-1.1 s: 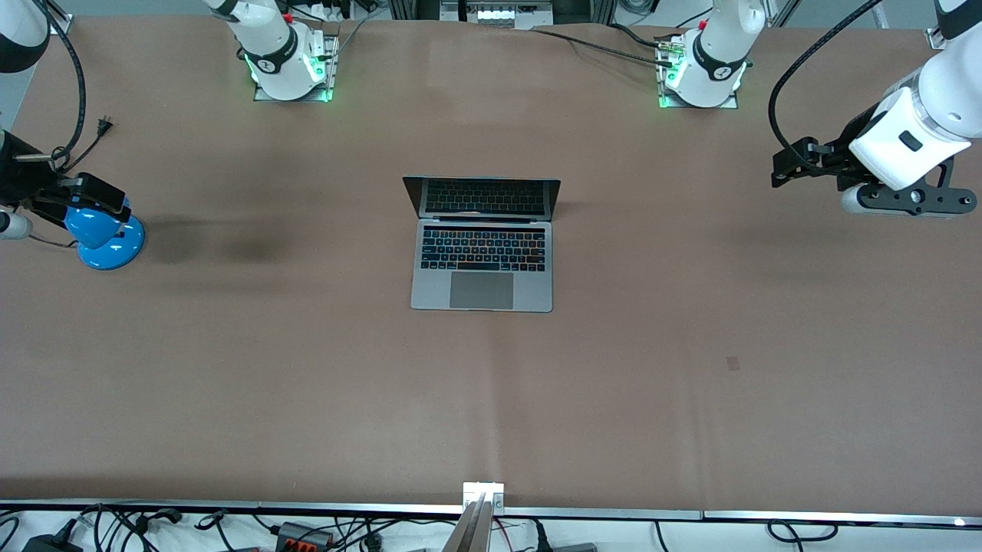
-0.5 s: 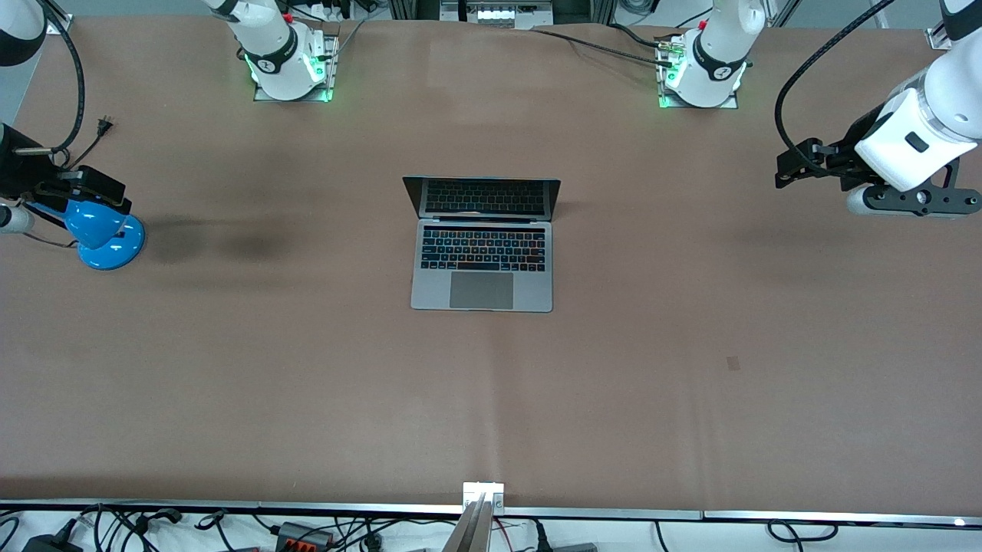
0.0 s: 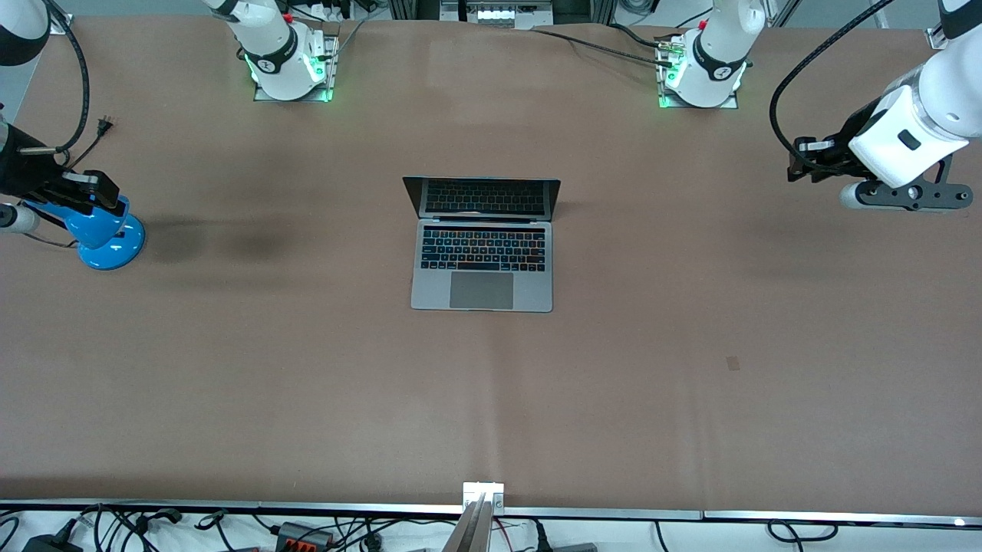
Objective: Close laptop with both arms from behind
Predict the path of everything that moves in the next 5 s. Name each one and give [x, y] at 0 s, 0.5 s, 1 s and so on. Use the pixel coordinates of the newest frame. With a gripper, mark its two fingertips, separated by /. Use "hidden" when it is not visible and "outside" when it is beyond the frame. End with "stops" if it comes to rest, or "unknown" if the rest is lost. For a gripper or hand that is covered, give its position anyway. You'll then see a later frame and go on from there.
silver laptop: [482, 244] [482, 244] [482, 244] [482, 244] [482, 244] [482, 244] [482, 250] [482, 259] stops
robot's left gripper: [788, 176]/[813, 177] [790, 165]/[790, 165] [724, 154]/[725, 154] [605, 143]/[605, 143] [565, 141]/[565, 141] [554, 161]/[555, 161] [548, 186]/[549, 186] [546, 209]/[547, 209] [551, 234]/[551, 234] [552, 255]/[552, 255] [546, 264]/[546, 264]
robot's right gripper: [90, 210]/[122, 211] [125, 209]/[126, 209] [228, 205]/[228, 205] [318, 181]/[319, 181] [390, 154]/[391, 154] [416, 166]/[416, 166] [425, 183]/[425, 183] [432, 200]/[432, 200] [438, 227]/[439, 227] [433, 251]/[433, 251] [433, 266]/[433, 266]

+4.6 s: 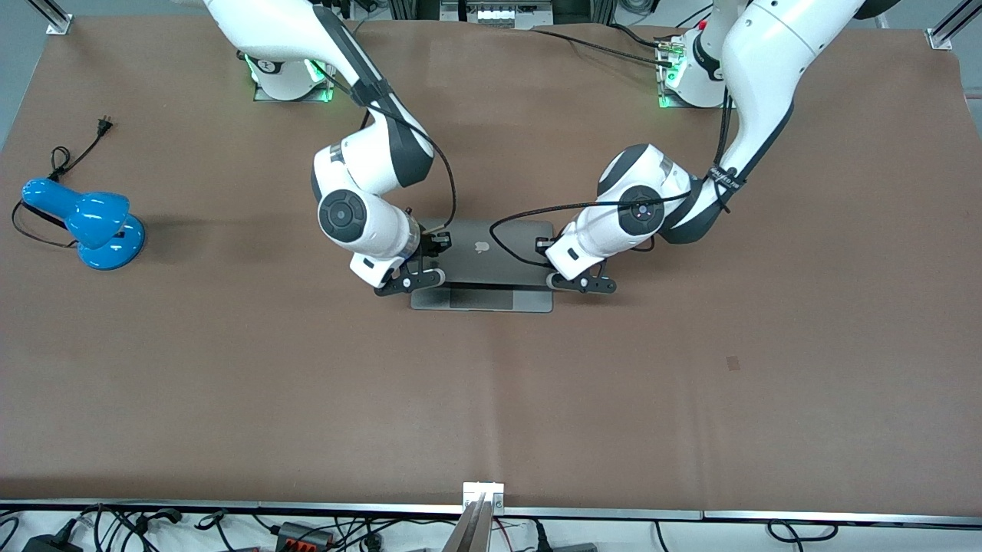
robot's left gripper: [550, 256]/[551, 256] [546, 265]/[546, 265] [545, 272]/[545, 272] [545, 279]/[545, 279] [570, 268]/[570, 268] [625, 235]/[625, 235] [725, 208]/[725, 208] [783, 185]/[786, 186] [778, 192]/[817, 196] [803, 191]/[865, 194] [805, 183]/[868, 186]
robot's right gripper: [433, 253]/[434, 253] [432, 267]/[433, 267] [433, 274]/[433, 273] [435, 278]/[436, 278] [422, 289]/[422, 289] [358, 287]/[359, 287] [279, 278]/[311, 277] [180, 272]/[233, 279] [96, 270]/[154, 277] [42, 263]/[103, 270] [57, 247]/[116, 252]

